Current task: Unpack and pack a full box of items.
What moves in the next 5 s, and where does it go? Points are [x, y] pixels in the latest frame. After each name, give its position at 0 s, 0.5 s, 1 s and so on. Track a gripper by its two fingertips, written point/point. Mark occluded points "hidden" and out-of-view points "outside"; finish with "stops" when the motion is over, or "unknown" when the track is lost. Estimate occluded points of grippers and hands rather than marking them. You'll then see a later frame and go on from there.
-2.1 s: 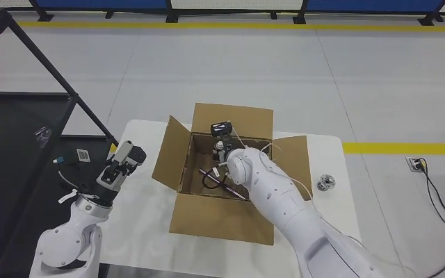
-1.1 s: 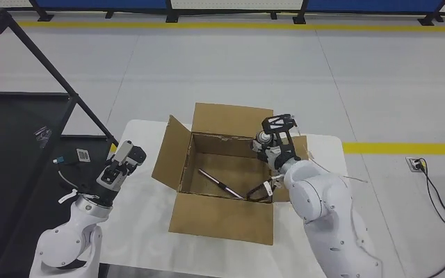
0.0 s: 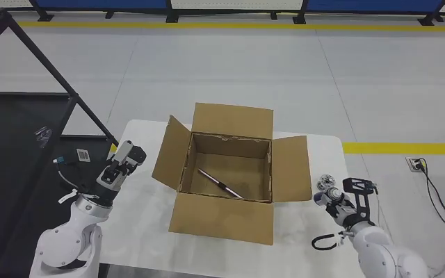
small spray can: [327, 196] [322, 196] [317, 195] [316, 196] [316, 196] hidden [316, 196] stops
robot's left gripper: [139, 149]/[128, 143] [139, 149]/[128, 143] [139, 149]/[128, 143] [139, 149]/[128, 143] [135, 150]/[123, 144] [114, 153]/[96, 147] [108, 153]/[89, 148] stops
robot's right gripper: [324, 195]/[333, 196] [316, 195]/[325, 196] [310, 194]/[325, 196] [312, 181]/[349, 187] [277, 144]/[323, 133] [207, 168]/[235, 140] [198, 186]/[222, 157] [206, 194]/[228, 166] [210, 197]/[228, 173] [216, 190]/[226, 178] [216, 195]/[227, 183]

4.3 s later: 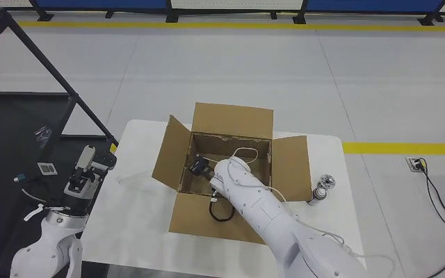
metal rod with black band: hidden hidden hidden hidden [225, 174] [225, 170] [225, 164] [220, 158] [218, 154] [230, 162] [264, 156]
robot's right gripper: [215, 188]/[224, 177] [216, 195]/[227, 182] [220, 192]/[226, 185] [223, 180]/[223, 180] [222, 174]/[223, 173] [222, 170]/[222, 170] [225, 166]/[226, 166] [223, 157]/[223, 157] [220, 160]/[220, 160] [232, 167]/[233, 166] [253, 158]/[254, 158]

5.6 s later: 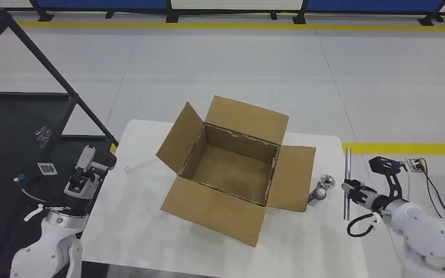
metal rod with black band: [347, 183] [344, 195] [341, 203] [339, 205] stops
robot's left gripper: [108, 153]/[89, 148] [108, 154]/[89, 148] [108, 154]/[89, 148] [108, 153]/[89, 148] [108, 153]/[89, 148] [108, 153]/[89, 148] [108, 154]/[89, 148] [108, 153]/[89, 148] [110, 158]/[93, 152] [131, 200]/[138, 195] [145, 208]/[153, 199]
robot's right gripper: [344, 185]/[345, 185] [341, 199]/[342, 199] [339, 204]/[340, 205] [333, 204]/[345, 207] [344, 179]/[361, 186] [307, 156]/[328, 165] [281, 159]/[309, 164] [271, 157]/[300, 156] [269, 144]/[298, 141] [292, 142]/[321, 143] [292, 142]/[320, 143]

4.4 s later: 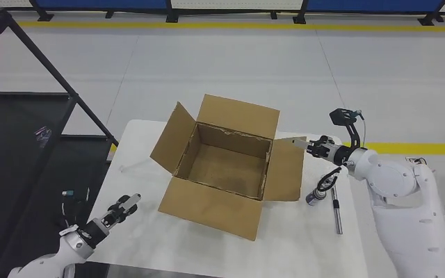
cardboard box: [225, 165] [225, 165] [225, 165] [225, 165] [224, 166] [223, 169] [223, 173] [222, 177] stops
robot's left gripper: [131, 201]/[138, 196] [137, 203]/[143, 195] [165, 206]/[165, 194] [170, 203]/[170, 200] [168, 207]/[168, 207] [167, 211]/[167, 211] [161, 221]/[161, 221] [168, 228]/[168, 228] [164, 236]/[163, 230] [156, 232]/[148, 225] [136, 226]/[122, 216]
robot's right gripper: [292, 141]/[320, 142] [292, 142]/[320, 143] [292, 142]/[320, 143] [292, 142]/[320, 143] [292, 142]/[320, 143] [292, 142]/[320, 143] [292, 142]/[320, 143] [292, 142]/[321, 142] [309, 152]/[346, 147] [309, 154]/[347, 148] [345, 190]/[393, 187]

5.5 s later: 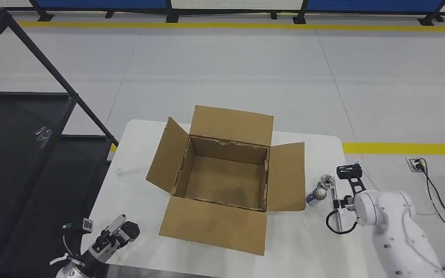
metal rod with black band: [336, 205] [336, 205] [336, 205] [336, 205] [332, 200] [313, 176] [295, 151] [289, 134] [337, 129] [330, 129] [262, 152]
robot's right gripper: [337, 202]/[368, 200] [331, 204]/[358, 204] [330, 204]/[349, 204] [331, 204]/[342, 205] [334, 205]/[338, 205] [350, 180]/[351, 180] [316, 139]/[318, 139] [287, 136]/[289, 136] [334, 133]/[335, 133] [326, 132]/[328, 132] [234, 139]/[235, 139]

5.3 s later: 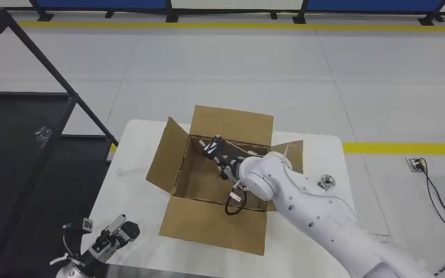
small spray can: hidden [316, 196] [316, 196] [316, 196] [316, 196] [316, 196] [316, 196] [316, 196] [323, 182] [302, 169] [259, 163]
metal rod with black band: [221, 165] [230, 181] [228, 180] stops
robot's right gripper: [221, 166]/[222, 165] [227, 179]/[227, 178] [221, 182]/[232, 172] [211, 179]/[227, 161] [203, 176]/[220, 150] [269, 164]/[311, 135] [314, 195]/[358, 186] [303, 197]/[340, 195] [313, 189]/[323, 189] [328, 127]/[341, 125] [230, 145]/[238, 137]

